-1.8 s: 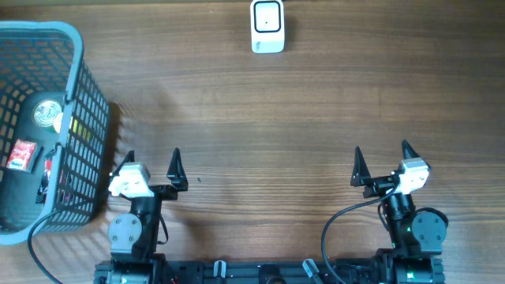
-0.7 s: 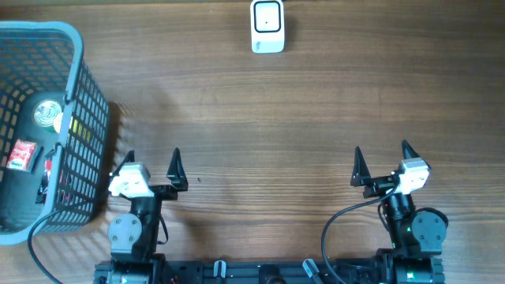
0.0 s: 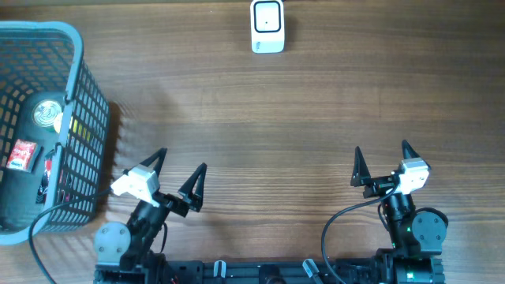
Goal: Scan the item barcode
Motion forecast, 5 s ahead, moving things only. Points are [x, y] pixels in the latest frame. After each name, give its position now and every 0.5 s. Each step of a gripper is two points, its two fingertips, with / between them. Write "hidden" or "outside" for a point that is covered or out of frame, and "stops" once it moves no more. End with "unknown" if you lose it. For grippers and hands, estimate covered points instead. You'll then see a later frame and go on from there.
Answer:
yellow cylindrical container: [71, 126] [71, 126] hidden [71, 126] [71, 126] [67, 121] [62, 114] [56, 107] [85, 82] [154, 62] [200, 97]
robot's left gripper: [166, 150]/[202, 163] [137, 104]/[181, 107] [78, 65]/[132, 53] outside [2, 116]/[18, 73] [58, 134]/[75, 98] [68, 133]/[78, 111] [51, 121]/[59, 101] outside [128, 60]/[137, 42] [198, 101]/[212, 89]

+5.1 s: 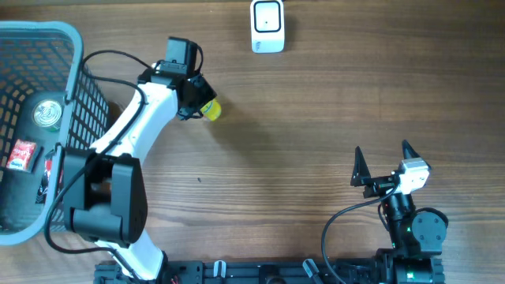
round pull-tab tin can: [48, 114] [48, 114] [48, 114] [48, 114] [48, 114] hidden hidden hidden hidden [29, 69] [142, 46]
robot's left gripper: [194, 106]/[209, 94] [194, 108]/[219, 104] [185, 102]/[225, 105] outside [17, 136]/[36, 100] [38, 131]/[60, 100] [45, 128]/[61, 104] [48, 128]/[62, 108] [10, 106]/[25, 81] outside/[1, 42] [149, 41]/[173, 25]

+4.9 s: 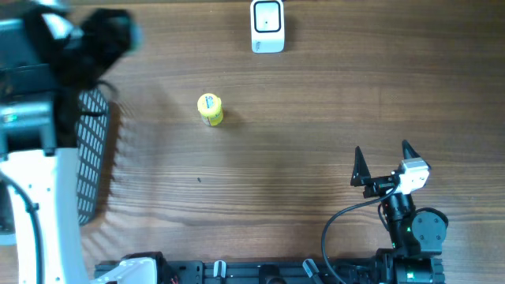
round pull-tab tin can: [124, 35] [214, 90] [268, 124] stops
robot's left gripper: [109, 39]/[130, 19] [245, 82]/[275, 79] [263, 116]/[287, 114] [251, 127]/[283, 120] [253, 74]/[297, 74] outside [2, 177]/[5, 133] [24, 185]/[29, 147] [21, 180]/[25, 147] [28, 172]/[30, 152] outside

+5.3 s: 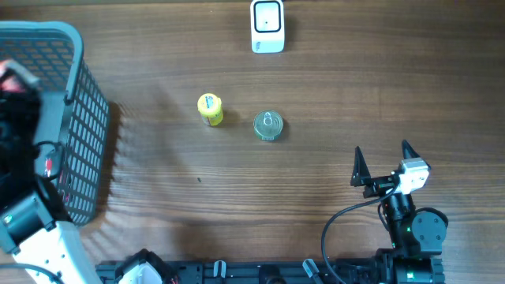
red tissue pack: [11, 77] [143, 143] [275, 209] [283, 214] stops
black and red packet: [53, 177] [53, 177] [53, 177] [53, 177] [53, 177] [53, 177] [53, 177] [56, 172] [58, 166] [59, 164] [62, 156]
robot's left gripper: [12, 95]/[19, 70] [171, 84]/[195, 80] [218, 121]/[252, 139] [183, 102]/[227, 109] outside/[18, 54] outside/[19, 118] [29, 164]/[66, 143] [45, 174]/[80, 158] [56, 165]/[67, 160] [54, 167]/[75, 155] [64, 161]/[73, 156]

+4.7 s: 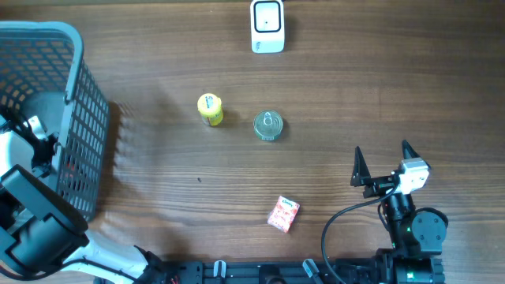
black and red packet: [60, 161] [63, 152] [68, 136] [69, 135] [69, 137] [69, 139] [69, 139] [69, 138] [67, 135] [59, 126] [58, 101]
robot's left gripper: [61, 164]/[72, 157] [62, 149]/[69, 144] [37, 121]/[44, 117] [28, 130]/[60, 105] [63, 150]/[88, 126] [59, 142]/[79, 124] [63, 141]/[79, 127] [71, 130]/[72, 128] [66, 126]/[67, 126] [53, 114]/[53, 114] [25, 86]/[25, 86]

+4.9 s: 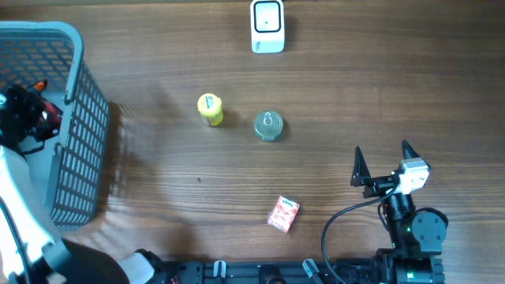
black and red packet: [46, 110] [92, 76] [170, 92] [263, 145] [271, 152] [279, 160] stops
robot's left gripper: [34, 97]/[34, 97] [23, 52]/[23, 51] [203, 58]/[203, 58] [263, 133]/[263, 133] [249, 144]/[249, 144] [265, 154]/[266, 154] [245, 150]/[277, 136] [239, 104]/[280, 105] [209, 93]/[258, 98] [151, 97]/[204, 91] [124, 120]/[177, 111]
robot's right gripper: [358, 148]/[401, 142] [358, 148]/[401, 142] [358, 148]/[401, 142] [358, 148]/[401, 142] [358, 148]/[401, 142] [358, 148]/[401, 142] [358, 148]/[401, 142] [358, 148]/[401, 142] [339, 162]/[370, 156] [337, 116]/[370, 123] [271, 156]/[306, 146]

